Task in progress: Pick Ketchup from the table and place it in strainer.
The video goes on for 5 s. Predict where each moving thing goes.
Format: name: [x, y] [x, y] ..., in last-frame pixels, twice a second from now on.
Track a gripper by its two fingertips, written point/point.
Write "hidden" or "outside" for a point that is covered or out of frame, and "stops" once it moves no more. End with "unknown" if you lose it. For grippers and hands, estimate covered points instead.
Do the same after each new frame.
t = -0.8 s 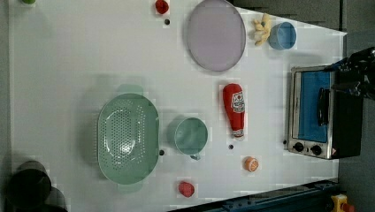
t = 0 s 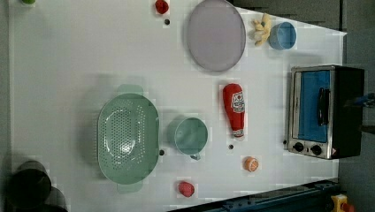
red ketchup bottle: [234, 110] [234, 110] [234, 110] [234, 110] [234, 110] [235, 109] [244, 107] [279, 108] [289, 110] [260, 116] [200, 126]
black robot gripper: [345, 105]/[360, 128] [289, 104]/[311, 115] [269, 105]/[289, 109] [248, 107]/[265, 108] [234, 109]/[250, 111] [227, 110]/[241, 112] [237, 109]/[251, 110] [270, 109]/[284, 110] [279, 110]/[294, 111] [249, 117]/[266, 118] [189, 128]/[207, 129]

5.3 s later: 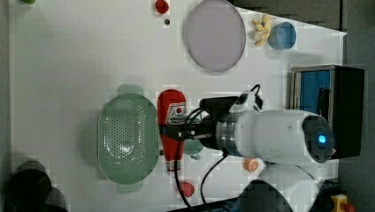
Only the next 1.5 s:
red ketchup bottle: [172, 127] [143, 136] [124, 135] [128, 134]
black robot gripper: [161, 130]/[179, 132] [132, 134]/[149, 134] [126, 129]/[150, 130] [156, 116]/[181, 121]

